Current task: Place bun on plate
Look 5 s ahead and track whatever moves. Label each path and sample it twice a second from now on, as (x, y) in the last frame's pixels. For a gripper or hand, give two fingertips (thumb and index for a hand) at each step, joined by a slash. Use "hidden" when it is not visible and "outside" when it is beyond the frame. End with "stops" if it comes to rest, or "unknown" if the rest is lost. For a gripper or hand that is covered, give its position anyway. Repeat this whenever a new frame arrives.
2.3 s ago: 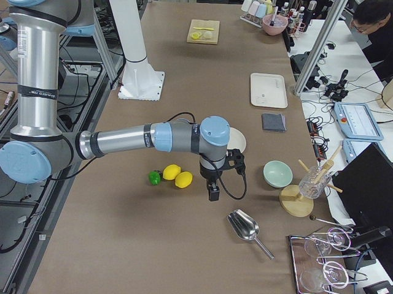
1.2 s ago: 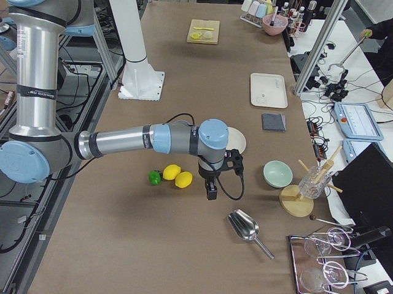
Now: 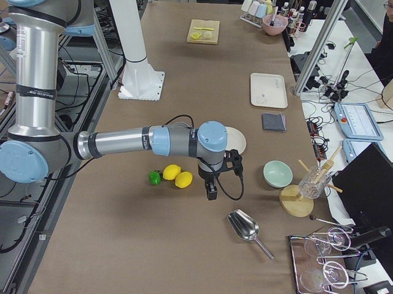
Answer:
round cream plate: (228, 141) (228, 141) (228, 141) (228, 141) (228, 141) (228, 141) (228, 141) (228, 139) (228, 137) (227, 133) (217, 100)
human hand: outside outside (362, 42)/(359, 46) (363, 45)/(360, 49) (364, 49)/(362, 52) (361, 49)/(359, 53) (352, 44)/(348, 49) (348, 42)/(344, 48) stops
robot's left gripper: outside outside outside outside outside outside outside outside outside outside (222, 4)/(219, 9)
robot's right gripper: (205, 175)/(210, 196) (206, 175)/(210, 196) (205, 172)/(209, 193) (205, 166)/(209, 187) (215, 156)/(217, 175) (228, 153)/(228, 170) (228, 153)/(229, 168) (229, 153)/(230, 165) (229, 157)/(229, 159) (229, 144)/(229, 145) (218, 111)/(217, 112)

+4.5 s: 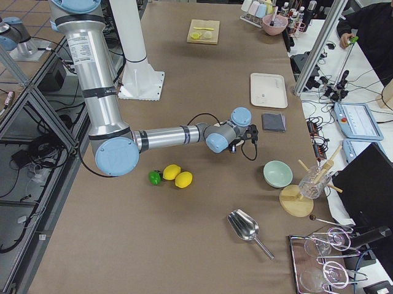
round cream plate: (228, 135) (218, 102) (211, 93) (205, 88) stops
pale bun: (208, 35) (208, 35) (208, 35) (208, 35) (208, 35) (208, 35) (208, 38) (208, 54) (209, 69) (208, 77) (207, 82)
robot's left gripper: outside (221, 3)/(219, 8) (220, 23)/(218, 28) (213, 30)/(212, 35) (210, 34)/(209, 38) (208, 35)/(208, 37) (209, 35)/(208, 36) (218, 41)/(218, 43) (213, 65)/(214, 67) (207, 84)/(208, 86) (206, 88)/(206, 90)
robot's right gripper: (229, 146)/(229, 147) (219, 113)/(218, 114) (207, 99)/(207, 100) (203, 95)/(203, 96) (203, 96)/(203, 97) (206, 90)/(204, 98) (212, 81)/(208, 94) (222, 93)/(218, 107) (225, 122)/(223, 137) (220, 147)/(220, 164) (218, 151)/(219, 168)

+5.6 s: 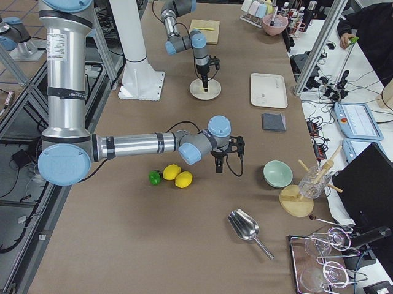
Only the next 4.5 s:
robot's left gripper: (205, 86)/(206, 92) (213, 67)/(212, 75) (223, 30)/(220, 38) (225, 0)/(220, 6) outside outside stops
robot's right gripper: (219, 152)/(219, 169) (222, 153)/(222, 171) (229, 163)/(232, 182) (228, 170)/(233, 189) (225, 172)/(230, 192) stops

